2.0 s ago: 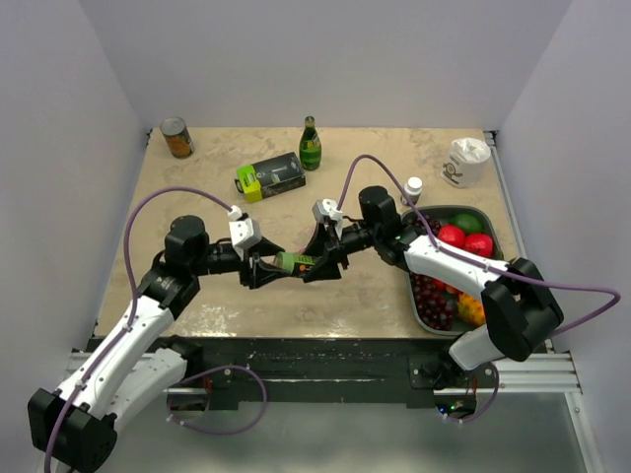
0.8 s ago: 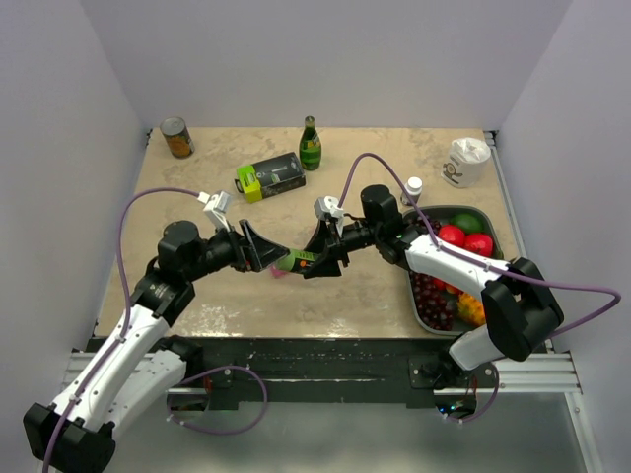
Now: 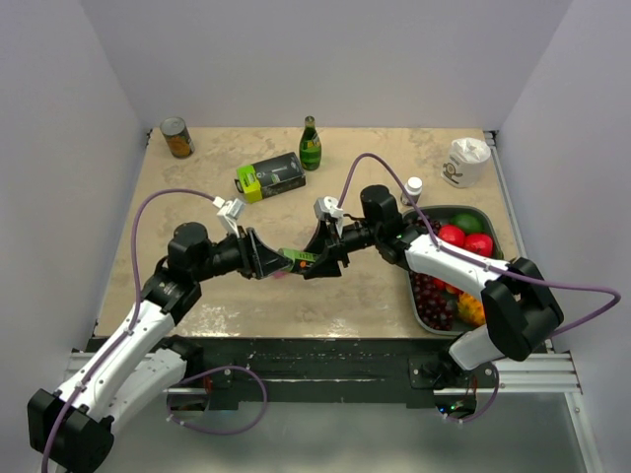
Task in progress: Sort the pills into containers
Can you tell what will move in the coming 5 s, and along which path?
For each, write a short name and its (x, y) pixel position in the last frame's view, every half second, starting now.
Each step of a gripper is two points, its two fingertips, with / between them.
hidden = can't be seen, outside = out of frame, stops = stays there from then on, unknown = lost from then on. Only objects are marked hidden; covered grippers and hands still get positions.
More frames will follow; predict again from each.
robot's left gripper: (282, 258)/(292, 261) (286, 257)/(290, 277) (265, 231)/(283, 266) (272, 249)/(289, 252) (281, 256)/(291, 257) (282, 258)/(289, 274) (271, 239)/(283, 280) (281, 241)/(287, 281) (272, 235)/(289, 268) (278, 247)/(294, 252) (283, 259)/(293, 262)

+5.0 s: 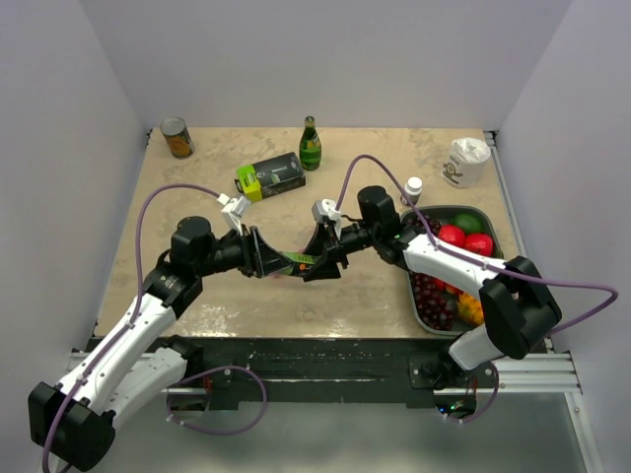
green pill bottle: (296, 264) (293, 264) (294, 264) (294, 264) (295, 264) (271, 258) (224, 244) hidden hidden (188, 241) (185, 237)
robot's left gripper: (283, 258)/(292, 262) (279, 249)/(289, 273) (270, 238)/(282, 276) (284, 244)/(289, 278) (290, 254)/(291, 271) (264, 253)/(276, 267) (202, 245)/(220, 242) (181, 234)/(200, 230) (171, 233)/(193, 227) (167, 225)/(196, 217) (249, 222)/(272, 240)
robot's right gripper: (303, 276)/(299, 261) (300, 277)/(296, 261) (301, 277)/(298, 261) (301, 277)/(297, 261) (302, 278)/(298, 262) (306, 268)/(306, 237) (317, 244)/(324, 216) (317, 244)/(324, 216) (317, 244)/(324, 216) (318, 246)/(325, 217) (319, 248)/(326, 222)

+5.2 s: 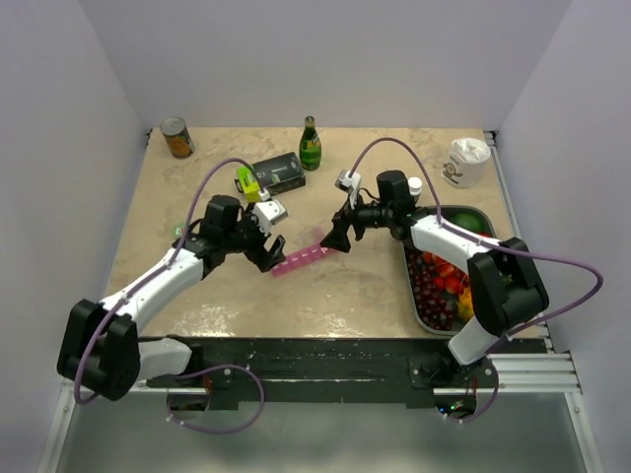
robot's left gripper: (268, 235)/(285, 257) (287, 247)/(297, 272) (290, 252)/(295, 270) (295, 256)/(298, 269) (296, 256)/(299, 270) (296, 256)/(299, 270) (295, 252)/(299, 265) stops
robot's right gripper: (321, 244)/(332, 221) (321, 230)/(335, 219) (326, 228)/(333, 223) (329, 227)/(330, 227) (331, 234)/(332, 234) (325, 241)/(325, 241) (327, 242)/(327, 242) (327, 241)/(327, 241) (325, 231)/(325, 231) (327, 236)/(327, 236) (330, 227)/(330, 227)

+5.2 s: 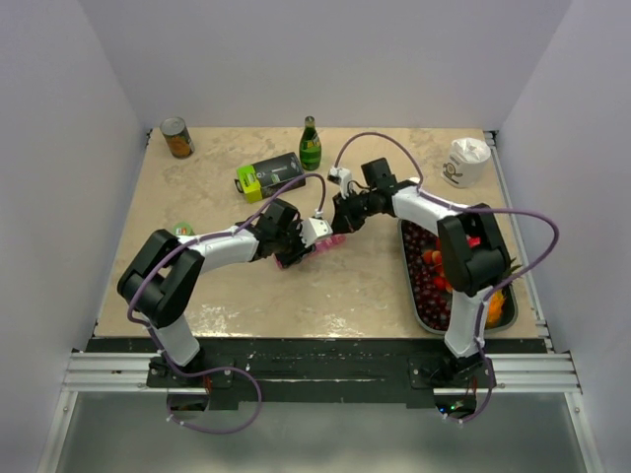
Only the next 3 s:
robot's left gripper: (293, 247)/(299, 260) (293, 247)/(299, 259) (289, 241)/(301, 261) (268, 210)/(292, 234) (223, 187)/(259, 203) (215, 187)/(252, 202) (215, 191)/(252, 206)
robot's right gripper: (331, 233)/(331, 233) (331, 237)/(331, 237) (350, 212)/(351, 211) (361, 203)/(366, 196) (393, 162)/(426, 139) (422, 143)/(463, 133) (431, 142)/(473, 135)

